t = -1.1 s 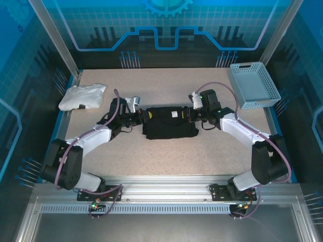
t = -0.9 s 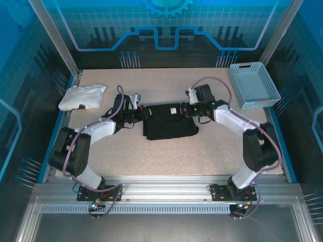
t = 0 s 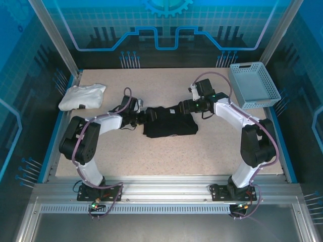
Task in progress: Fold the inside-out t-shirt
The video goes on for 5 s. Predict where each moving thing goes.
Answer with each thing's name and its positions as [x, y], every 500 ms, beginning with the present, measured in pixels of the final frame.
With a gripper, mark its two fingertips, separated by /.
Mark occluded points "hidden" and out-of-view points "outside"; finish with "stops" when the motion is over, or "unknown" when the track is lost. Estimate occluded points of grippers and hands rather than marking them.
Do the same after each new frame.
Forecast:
black t-shirt: [170, 122] [169, 121] [168, 119] [139, 102] [105, 81] [84, 86] [79, 92] stops
robot's left gripper: [143, 121]/[154, 118] [152, 124]/[160, 122] [160, 122]/[161, 122] [136, 94]/[137, 95] [98, 69]/[99, 69] [75, 73]/[76, 74] [58, 84]/[68, 85] [53, 81]/[71, 78] [74, 105]/[89, 95] [83, 121]/[97, 112] [97, 116]/[113, 113]
robot's right gripper: [183, 109]/[196, 107] [184, 115]/[196, 113] [188, 115]/[201, 113] [192, 109]/[205, 108] [191, 110]/[204, 108] [191, 111]/[204, 109] [191, 113]/[203, 111] [192, 111]/[206, 109] [204, 102]/[225, 100] [217, 119]/[235, 119] [211, 112]/[229, 111]

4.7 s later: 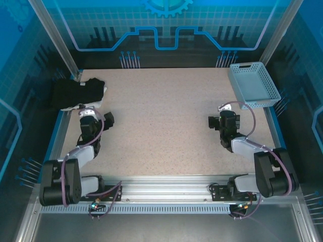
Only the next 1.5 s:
robot's left gripper: [91, 119]/[108, 114] [102, 116]/[118, 114] stops

